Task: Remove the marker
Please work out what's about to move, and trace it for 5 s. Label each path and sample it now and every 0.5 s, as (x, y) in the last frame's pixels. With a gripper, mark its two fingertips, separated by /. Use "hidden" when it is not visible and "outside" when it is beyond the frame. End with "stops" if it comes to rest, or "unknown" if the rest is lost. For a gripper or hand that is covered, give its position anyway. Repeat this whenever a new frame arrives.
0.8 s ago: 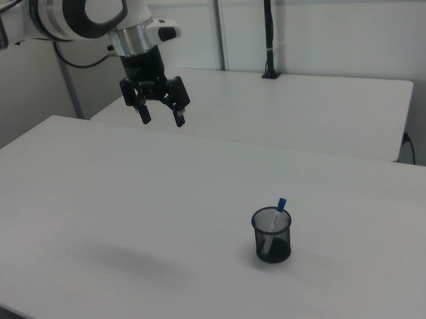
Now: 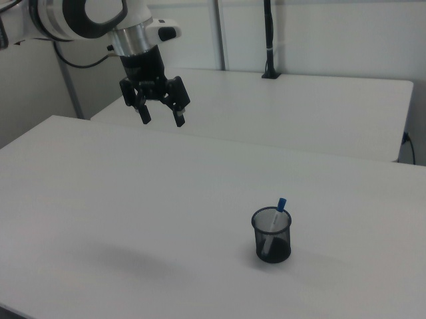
blue and white marker: (274, 227) (274, 227) (274, 227) (274, 227) (264, 202) (254, 176) (226, 177) (205, 193) (211, 206) (217, 220) (220, 224)
gripper: (181, 124)/(150, 122) (195, 130)/(159, 130) (261, 166)/(226, 165) (292, 203)/(262, 198) (287, 194)/(282, 193) (282, 157)/(278, 156) (234, 136)/(229, 135) (216, 183)/(212, 181) (224, 195)/(220, 194) (226, 199)/(222, 198) (238, 184)/(216, 179)

